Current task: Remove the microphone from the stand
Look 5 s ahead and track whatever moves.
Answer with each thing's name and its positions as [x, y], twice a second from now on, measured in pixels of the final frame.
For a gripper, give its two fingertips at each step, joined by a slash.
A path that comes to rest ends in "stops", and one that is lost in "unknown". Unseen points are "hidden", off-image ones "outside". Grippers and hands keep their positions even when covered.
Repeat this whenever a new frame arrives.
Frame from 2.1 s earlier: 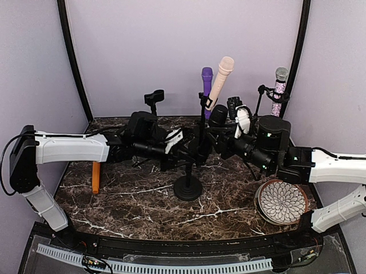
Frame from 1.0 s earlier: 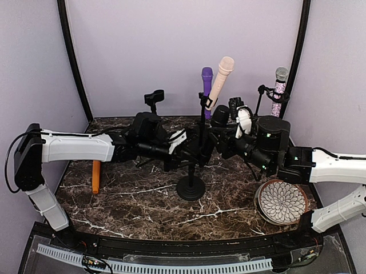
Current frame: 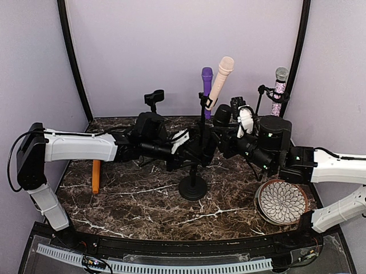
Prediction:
black microphone: [215, 134] [229, 115] [247, 95] [249, 97] [238, 96] [199, 96] [177, 111] [167, 124] [159, 134] [158, 134] [154, 137]
robot's left gripper: [196, 158]/[197, 163] [197, 158]/[198, 163] [197, 158]/[197, 163] [190, 157]/[195, 173] [176, 115]/[186, 135] [153, 111]/[166, 123] [136, 123]/[144, 134] [150, 133]/[151, 146] [165, 139]/[166, 150] [164, 136]/[165, 141] [162, 136]/[164, 140]
robot's right gripper: [212, 127]/[221, 124] [216, 122]/[225, 120] [245, 84]/[254, 86] [247, 86]/[256, 88] [233, 89]/[242, 87] [190, 87]/[198, 83] [171, 102]/[176, 99] [164, 110]/[167, 108] [153, 123]/[156, 120] [152, 124]/[155, 121] [159, 122]/[167, 113]

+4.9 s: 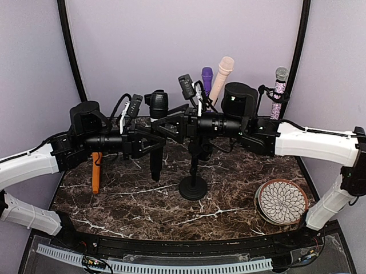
black microphone: [157, 135] [141, 143] [120, 163] [111, 172] [113, 169] [113, 169] [115, 171] [110, 171] [107, 172] stops
robot's left gripper: [163, 136]/[164, 141] [144, 144]/[148, 146] [113, 167]/[120, 165] [109, 174]/[116, 173] [110, 170]/[118, 169] [110, 169]/[118, 169] [106, 169]/[118, 169] [102, 159]/[115, 158] [110, 130]/[125, 131] [165, 147]/[176, 157] [189, 154]/[198, 164]
robot's right gripper: [154, 125]/[160, 117] [188, 109]/[201, 100] [219, 109]/[236, 103] [234, 116]/[250, 110] [238, 117]/[254, 112] [239, 118]/[256, 114] [239, 120]/[256, 115] [246, 116]/[264, 113] [243, 118]/[263, 118] [239, 127]/[257, 129] [241, 124]/[258, 128]

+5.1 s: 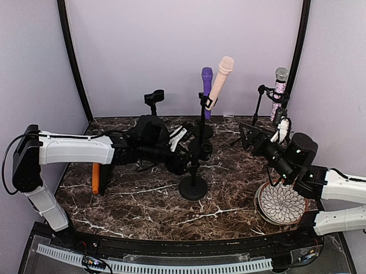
black round-base microphone stand: [195, 174] [195, 174] [195, 174] [195, 173] [189, 169] [172, 157] [154, 137] [154, 137] [155, 135] stops
robot's left gripper: [190, 155]/[199, 166] [184, 170]/[193, 184] [188, 168]/[197, 180] [190, 170]/[196, 177] [193, 170]/[196, 173] [165, 149]/[168, 152] [150, 134]/[154, 136] [151, 136]/[154, 137] [151, 132]/[154, 133] [139, 128]/[153, 133] [120, 106]/[137, 106]
robot's right gripper: [241, 125]/[257, 128] [239, 127]/[255, 130] [241, 126]/[257, 130] [241, 127]/[258, 131] [241, 128]/[258, 132] [244, 127]/[261, 131] [248, 127]/[264, 132] [251, 127]/[268, 132] [250, 128]/[268, 133] [250, 128]/[268, 133] [234, 129]/[251, 130]

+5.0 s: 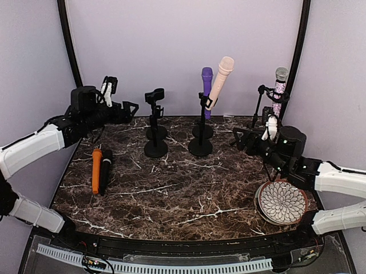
pale pink microphone: [220, 82] [220, 82] [220, 82] [219, 82] [216, 81] [212, 85] [202, 92] [193, 99] [191, 111] [190, 122] [189, 127]
black round-base microphone stand: [201, 129] [201, 129] [201, 129] [201, 129] [201, 129] [196, 135] [188, 147] [179, 159] [177, 168] [176, 176] [176, 180]
robot's left gripper: [120, 106]/[137, 106] [105, 115]/[121, 118] [103, 119]/[119, 124] [105, 121]/[120, 126] [106, 122]/[121, 127] [107, 123]/[122, 128] [114, 127]/[126, 134] [124, 131]/[131, 141] [131, 134]/[136, 146] [135, 137]/[139, 150] [139, 139]/[143, 153]
robot's right gripper: [234, 129]/[251, 130] [208, 125]/[222, 124] [201, 122]/[210, 122] [200, 114]/[207, 114] [199, 115]/[204, 115] [201, 115]/[204, 115] [199, 120]/[201, 119] [175, 144]/[176, 142] [167, 162]/[168, 159] [166, 170]/[170, 159] [184, 174]/[195, 159]

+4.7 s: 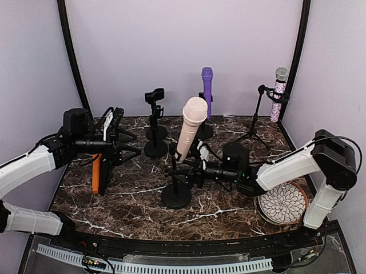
pale pink microphone: [189, 128] [188, 126] [188, 126] [189, 126] [192, 125] [196, 124] [198, 125] [201, 125] stops
robot's left gripper: [137, 138]/[140, 152] [142, 138]/[147, 152] [141, 123]/[150, 134] [138, 123]/[148, 134] [140, 126]/[149, 136] [156, 141]/[161, 155] [159, 164]/[165, 175] [166, 175]/[171, 182] [166, 171]/[169, 173] [168, 165]/[170, 165] [170, 170]/[172, 171]
robot's right gripper: [171, 174]/[178, 160] [198, 167]/[213, 154] [197, 149]/[214, 138] [176, 136]/[197, 130] [180, 134]/[189, 129] [185, 137]/[192, 130] [188, 138]/[193, 131] stops

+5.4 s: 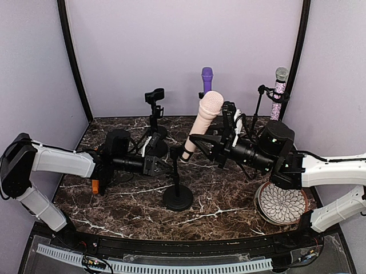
pale pink microphone: [202, 124] [202, 124] [203, 124] [207, 124] [209, 123] [210, 123] [210, 122] [211, 122] [212, 123] [213, 124] [214, 125]
black round-base microphone stand: [178, 182] [179, 182] [179, 182] [180, 182] [182, 182] [183, 182] [183, 182] [183, 182] [184, 182] stops
robot's left gripper: [171, 170]/[172, 170] [173, 171]/[174, 170] [170, 171]/[175, 170] [147, 158]/[156, 169] [164, 169]/[170, 187] [171, 170]/[175, 184] [173, 171]/[176, 181] [175, 171]/[178, 182] [176, 172]/[179, 181] [178, 172]/[180, 182] [180, 176]/[182, 184]
robot's right gripper: [190, 138]/[195, 131] [190, 138]/[195, 131] [191, 137]/[195, 130] [196, 136]/[200, 129] [201, 136]/[203, 129] [202, 135]/[204, 128] [201, 135]/[203, 128] [201, 135]/[203, 128] [203, 136]/[205, 129] stops

